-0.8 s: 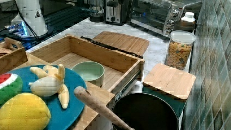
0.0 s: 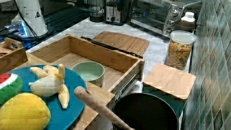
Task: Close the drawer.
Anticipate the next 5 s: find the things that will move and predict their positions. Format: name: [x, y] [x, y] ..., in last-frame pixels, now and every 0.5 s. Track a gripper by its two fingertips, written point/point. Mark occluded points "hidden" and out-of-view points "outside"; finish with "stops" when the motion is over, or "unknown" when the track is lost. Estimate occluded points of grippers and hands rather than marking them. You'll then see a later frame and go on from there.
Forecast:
wooden drawer with black handle: [87, 65] [87, 65] [87, 65] [87, 65] [87, 65] [87, 65] [84, 67] [79, 71] [68, 79] [54, 89] [51, 91]
light green bowl: [88, 75] [88, 75] [88, 75] [88, 75] [88, 75] [88, 75] [86, 76] [80, 81] hidden hidden hidden
black robot gripper: outside outside outside [124, 44]/[126, 45] [122, 46]/[125, 47] [120, 49]/[122, 50] [116, 52]/[119, 52] [112, 54]/[114, 55] [103, 61]/[106, 62] [93, 70]/[95, 71] [89, 73]/[92, 74]

